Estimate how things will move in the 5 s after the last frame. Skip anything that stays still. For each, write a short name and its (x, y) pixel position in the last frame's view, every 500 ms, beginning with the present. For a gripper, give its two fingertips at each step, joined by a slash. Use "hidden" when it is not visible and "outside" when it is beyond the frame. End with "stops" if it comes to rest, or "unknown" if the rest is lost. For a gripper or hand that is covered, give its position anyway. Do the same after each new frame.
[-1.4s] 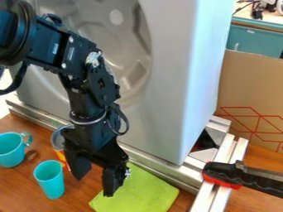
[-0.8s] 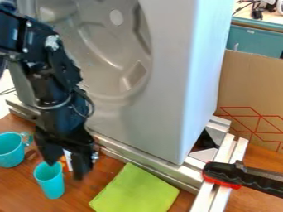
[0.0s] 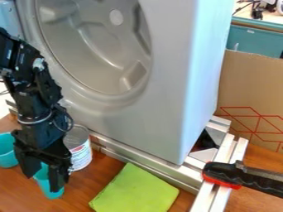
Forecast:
teal plastic cup without handle: (50, 179) (50, 179) (46, 181) (43, 184) (39, 186) (76, 183) hidden hidden hidden hidden hidden
black robot gripper: (30, 177)/(55, 192) (38, 177)/(63, 189) (42, 183)/(66, 196) (45, 190)/(57, 197) (43, 192)/(47, 194) (80, 192)/(85, 194) outside outside outside outside (35, 164)/(66, 181)

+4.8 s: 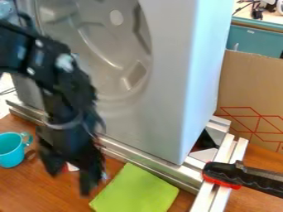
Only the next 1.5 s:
black robot gripper: (54, 175)/(85, 195) (16, 153)/(46, 167) stops

